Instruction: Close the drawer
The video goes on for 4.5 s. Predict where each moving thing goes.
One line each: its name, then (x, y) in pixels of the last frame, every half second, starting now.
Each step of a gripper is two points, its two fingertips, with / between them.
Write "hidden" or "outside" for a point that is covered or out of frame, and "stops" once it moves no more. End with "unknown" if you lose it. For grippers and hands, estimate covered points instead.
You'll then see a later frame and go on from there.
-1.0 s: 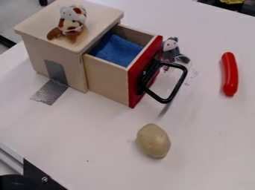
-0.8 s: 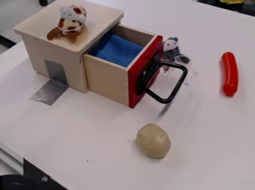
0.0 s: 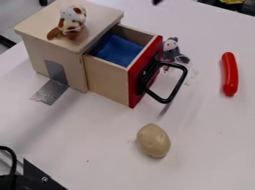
wooden drawer with red front: (124, 63) (124, 63) (124, 63) (121, 62) (117, 61) (114, 60) (101, 55) (88, 50) (85, 49) (82, 48)
black robot gripper: (129, 0)/(155, 4) (167, 34)/(193, 50) (175, 72)/(201, 92) (170, 78)/(190, 92) (165, 83)/(179, 92) (161, 89)/(168, 93) (146, 84)/(152, 87) (131, 77)/(138, 80) (123, 69)/(136, 76) (116, 62)/(135, 71)

